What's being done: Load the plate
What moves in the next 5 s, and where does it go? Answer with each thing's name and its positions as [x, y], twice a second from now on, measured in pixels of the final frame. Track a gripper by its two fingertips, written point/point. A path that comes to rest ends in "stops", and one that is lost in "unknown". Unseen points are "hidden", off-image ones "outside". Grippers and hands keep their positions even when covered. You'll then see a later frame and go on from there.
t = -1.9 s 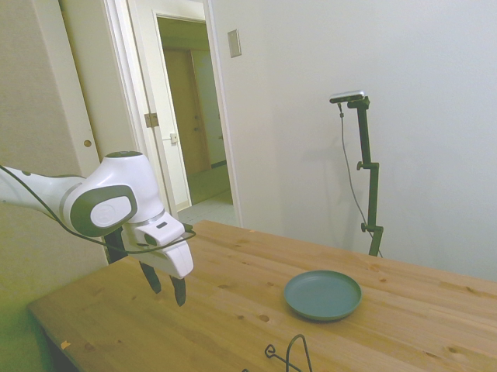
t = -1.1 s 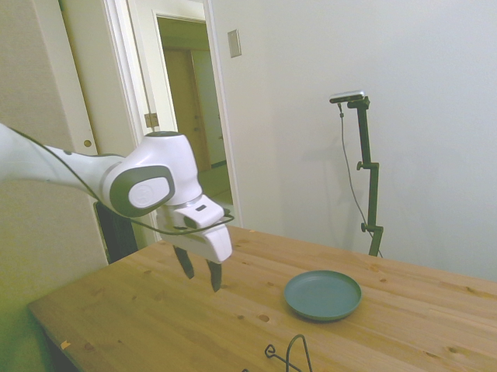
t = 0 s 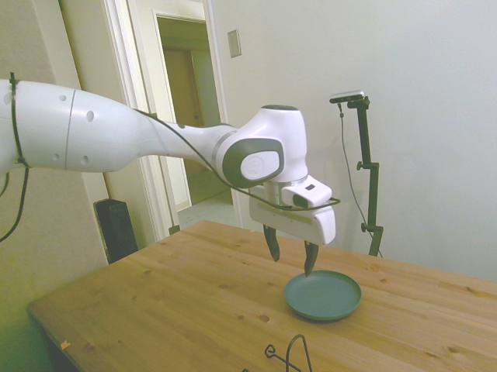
green plate: [322, 295] [322, 295] [322, 295] [322, 295] [322, 295] [322, 295] [318, 293] [315, 291] [325, 288] [330, 266] [308, 277]
gripper: [308, 270]/[280, 257] [356, 280]/[325, 264] [369, 293]/[338, 275] [359, 300]/[329, 282] [359, 305]/[329, 288] [358, 307]/[332, 292] [353, 305]/[339, 297] [348, 301]/[346, 300] [355, 291]/[355, 291] [365, 261]/[365, 261] [354, 253]/[354, 253]

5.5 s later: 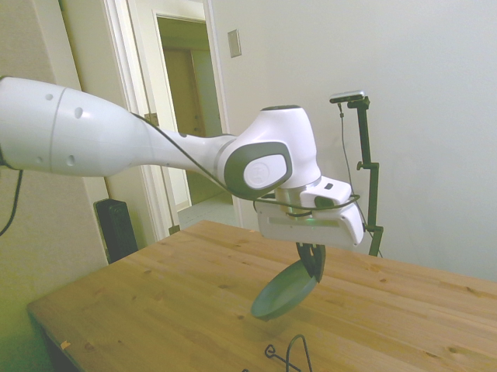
green plate: [286, 289] [266, 304] [259, 297] [259, 301] [259, 305] [259, 309] [258, 312] [257, 314] [259, 317] [265, 319] [267, 322]
gripper: [317, 277]/[317, 277] [295, 287]/[295, 287] [282, 281]/[282, 281] [279, 288]/[279, 288] [268, 282]/[268, 282] [273, 289]/[273, 289] [270, 288]/[270, 288] [261, 288]/[261, 288] [265, 289]/[265, 289] [267, 290]/[267, 290] [270, 291]/[270, 291]

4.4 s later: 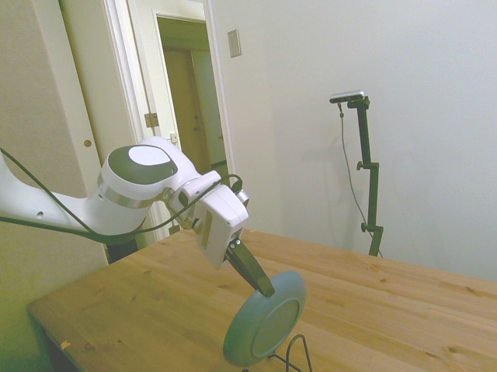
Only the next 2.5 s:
green plate: [265, 319] [266, 321] [271, 327] [271, 331] [270, 334] [273, 344]
gripper: [268, 290]/[268, 290] [269, 291]/[269, 291] [274, 296]/[274, 296] [274, 299]/[274, 299] [270, 303]/[270, 303] [271, 303]/[268, 308]

